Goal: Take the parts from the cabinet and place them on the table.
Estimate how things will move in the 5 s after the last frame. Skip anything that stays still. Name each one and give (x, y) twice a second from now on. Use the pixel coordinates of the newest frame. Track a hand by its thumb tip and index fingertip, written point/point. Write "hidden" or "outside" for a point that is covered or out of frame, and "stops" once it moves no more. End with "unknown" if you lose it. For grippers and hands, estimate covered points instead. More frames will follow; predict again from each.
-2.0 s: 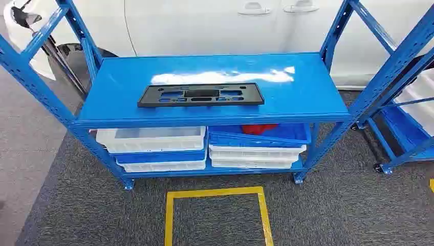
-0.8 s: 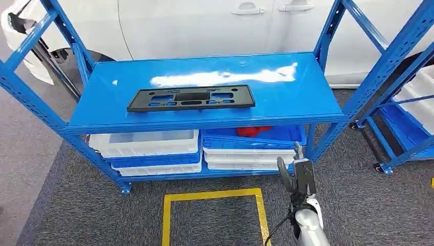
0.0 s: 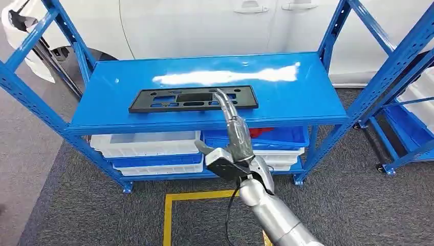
black license plate holder: (195, 99) (204, 99) (202, 99) (206, 99) (210, 100) (214, 100) (214, 101) (213, 101) (206, 101) (207, 101) (204, 102)
right robot hand: (197, 142)/(216, 94) (172, 160)/(163, 118) (190, 153)/(172, 117) (211, 127)/(197, 90) (210, 129)/(196, 92) (209, 130)/(195, 94) (209, 131)/(195, 96) stops

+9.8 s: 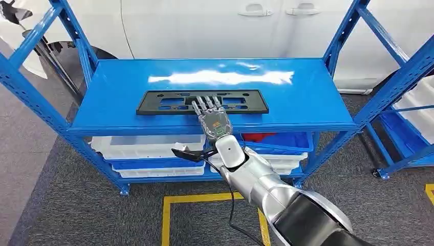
black license plate holder: (203, 102) (203, 102) (203, 102) (201, 102) (199, 103) (190, 103) (195, 102) (188, 101) stops

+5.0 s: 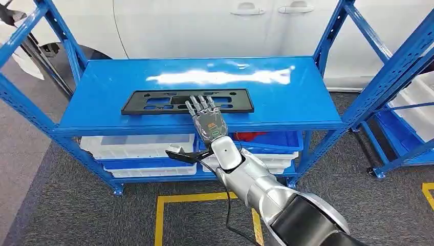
black license plate holder: (189, 101) (183, 102) (185, 102) (185, 102) (181, 102) (183, 102) (180, 101) (180, 101) (189, 102) (205, 101) (199, 101)
right robot hand: (201, 139)/(186, 102) (203, 138)/(189, 102) (203, 139)/(190, 104) (203, 140)/(189, 105) (203, 138)/(189, 102) (201, 136)/(188, 97) (198, 134)/(185, 94) (191, 133)/(190, 93) (184, 133)/(193, 92) (182, 132)/(192, 92) (180, 129)/(192, 93)

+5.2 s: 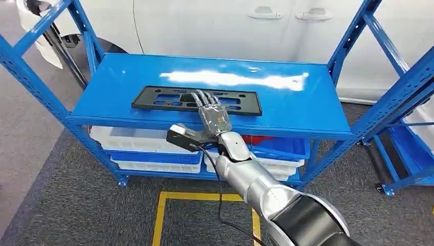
black license plate holder: (197, 101) (179, 100) (183, 99) (176, 100) (177, 102) (177, 105) (173, 110) (175, 112) (178, 114) (172, 119) (173, 126)
right robot hand: (178, 125)/(192, 93) (177, 124)/(190, 92) (173, 143)/(174, 101) (185, 147)/(172, 110) (190, 147)/(174, 111) (191, 145)/(174, 110) (190, 145)/(174, 109) (190, 146)/(173, 110) (189, 146)/(173, 111) (188, 145)/(171, 111) (187, 145)/(169, 112)

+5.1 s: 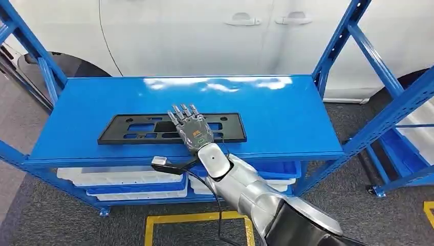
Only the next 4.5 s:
black license plate holder: (174, 128) (166, 136) (172, 143) (178, 136) (160, 106) (178, 50) (246, 59) (232, 102) (230, 118) (238, 120)
right robot hand: (186, 145)/(169, 112) (185, 146)/(166, 116) (187, 150)/(177, 132) (191, 147)/(185, 135) (188, 131)/(180, 112) (184, 92)/(197, 84) (202, 112)/(217, 103) (195, 182)/(213, 160) (196, 195)/(215, 171) (204, 198)/(222, 175)

